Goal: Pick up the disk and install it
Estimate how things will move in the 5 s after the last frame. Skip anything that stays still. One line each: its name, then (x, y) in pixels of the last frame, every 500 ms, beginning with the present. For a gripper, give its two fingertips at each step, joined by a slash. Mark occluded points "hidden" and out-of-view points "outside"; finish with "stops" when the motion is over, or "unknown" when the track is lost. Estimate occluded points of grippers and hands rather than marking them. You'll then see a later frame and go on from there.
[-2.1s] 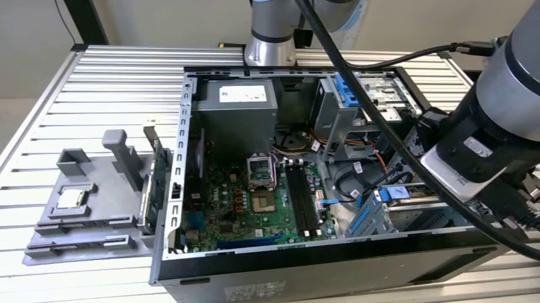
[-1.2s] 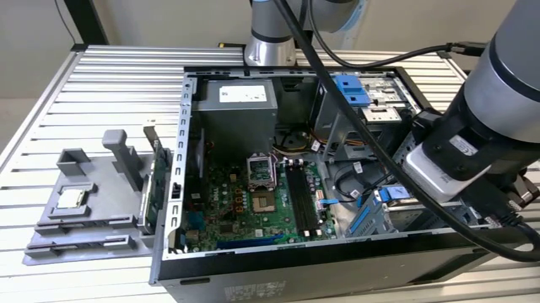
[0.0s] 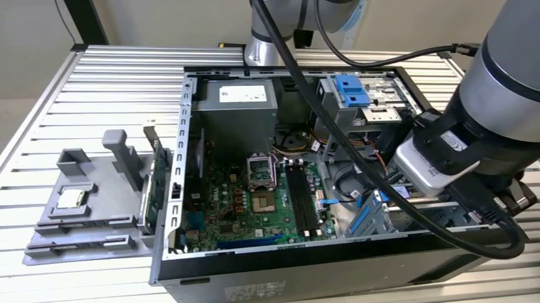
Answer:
gripper: (442, 185)/(442, 185) (442, 186)/(442, 186) (440, 187)/(440, 187) (430, 188)/(430, 188) (427, 189)/(427, 189) (425, 186)/(425, 186) (426, 189)/(426, 189) (428, 192)/(428, 192) stops

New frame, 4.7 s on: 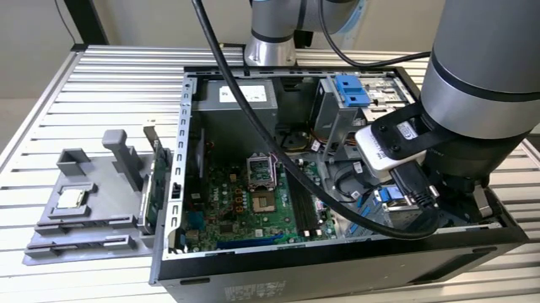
gripper: (429, 193)/(429, 193) (429, 193)/(429, 193) (428, 192)/(428, 192) (428, 191)/(428, 191) (427, 191)/(427, 191) (427, 191)/(427, 191) (427, 193)/(427, 193) (424, 191)/(424, 191) (419, 184)/(419, 184) stops

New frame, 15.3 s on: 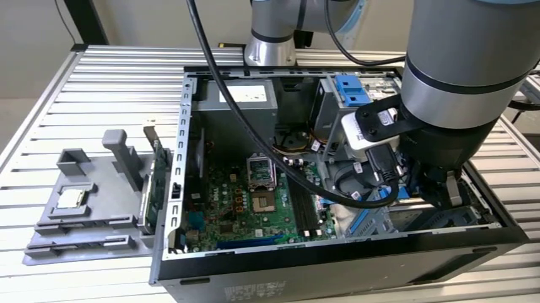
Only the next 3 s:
gripper: (417, 187)/(417, 187) (417, 187)/(417, 187) (417, 187)/(417, 187) (417, 187)/(417, 187) (417, 187)/(417, 187) (417, 187)/(417, 187) (405, 157)/(435, 214)

